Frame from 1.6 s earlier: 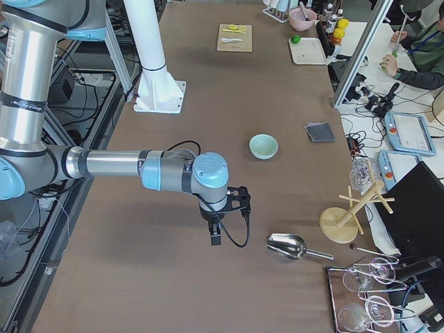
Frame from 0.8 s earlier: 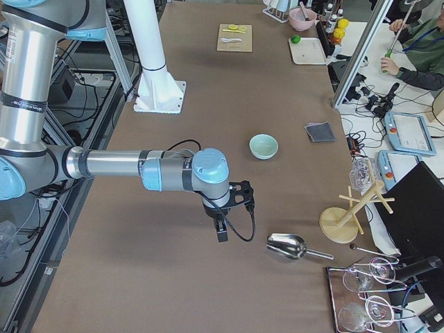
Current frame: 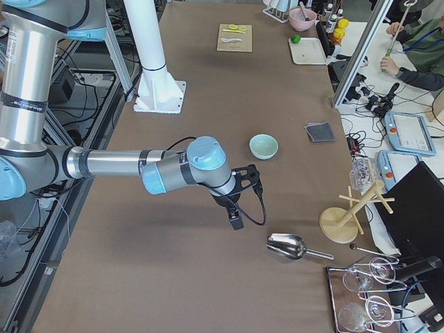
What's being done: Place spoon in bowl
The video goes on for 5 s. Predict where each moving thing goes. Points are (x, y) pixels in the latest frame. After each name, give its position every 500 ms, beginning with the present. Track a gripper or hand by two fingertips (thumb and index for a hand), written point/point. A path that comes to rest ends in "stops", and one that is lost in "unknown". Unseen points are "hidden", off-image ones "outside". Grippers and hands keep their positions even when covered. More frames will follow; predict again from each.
light green bowl: (264, 146) (264, 146) (264, 146) (264, 146) (264, 146) (262, 141) (257, 124) (249, 107) (240, 95) (239, 96) hidden
reacher stick with green handle: (396, 35) (396, 34) (396, 33) (396, 33) (397, 32) (397, 31) (396, 31) (395, 31) (388, 34) (374, 41) (370, 43)
left gripper: (239, 230)/(237, 225) (242, 202)/(241, 198) (246, 175)/(246, 170) (248, 166)/(249, 161) (250, 161)/(251, 155) (249, 151)/(252, 145) (245, 134)/(247, 129) (238, 115)/(241, 111) (234, 101)/(237, 97) (239, 97)/(241, 94) (244, 110)/(245, 106)
hand on the left: (384, 57)/(380, 61) (385, 56)/(380, 61) (385, 56)/(380, 60) (389, 53)/(383, 57) (394, 50)/(386, 53) (397, 49)/(388, 51) (397, 49)/(388, 51) (395, 50)/(387, 52) (392, 53)/(384, 55) (389, 54)/(383, 57) (387, 55)/(381, 57)
hand on the right: (401, 28)/(396, 28) (402, 26)/(397, 27) (402, 25)/(397, 26) (401, 23)/(396, 23) (399, 20)/(393, 21) (398, 19)/(392, 19) (398, 18)/(392, 18) (397, 19)/(390, 19) (393, 23)/(387, 23) (388, 33)/(383, 33) (387, 38)/(382, 38)

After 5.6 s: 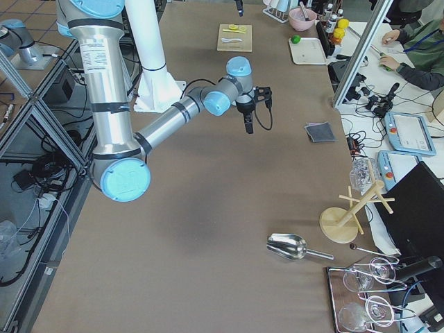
white spoon: (230, 40) (230, 40) (230, 40) (231, 41) (236, 45) (240, 49) (242, 58) (242, 73) (241, 88) (242, 92) (244, 94)
left gripper: (250, 134)/(250, 130) (248, 156)/(248, 151) (246, 171)/(246, 166) (246, 174)/(246, 170) (245, 175)/(245, 171) (245, 176)/(245, 172) (243, 181)/(243, 176) (240, 189)/(240, 184) (237, 197)/(237, 193) (233, 205)/(233, 200) (230, 212)/(230, 207)
right gripper: (241, 17)/(241, 14) (239, 27)/(238, 24) (236, 36)/(236, 33) (236, 42)/(235, 39) (240, 46)/(239, 43) (244, 50)/(244, 47) (246, 59)/(246, 57) (246, 73)/(246, 71) (246, 87)/(246, 85) (245, 77)/(245, 74) (244, 60)/(244, 57)

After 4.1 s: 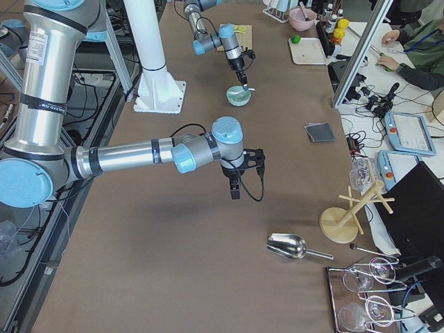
left gripper: (236, 199)/(236, 194) (233, 206)/(233, 202) (229, 214)/(230, 209) (225, 221)/(225, 216) (217, 229)/(217, 224) (212, 235)/(212, 230) stops
right gripper: (246, 90)/(246, 88) (245, 73)/(245, 71) (244, 56)/(244, 54) (243, 44)/(243, 41) outside outside outside outside outside outside outside
hand on the right: (387, 41)/(382, 42) (387, 41)/(382, 42) (387, 41)/(382, 42) (387, 41)/(382, 42) (387, 41)/(382, 42) (387, 41)/(382, 42) (387, 41)/(382, 42) (387, 41)/(382, 42) (387, 41)/(382, 42) (396, 35)/(392, 35) (412, 24)/(412, 21)

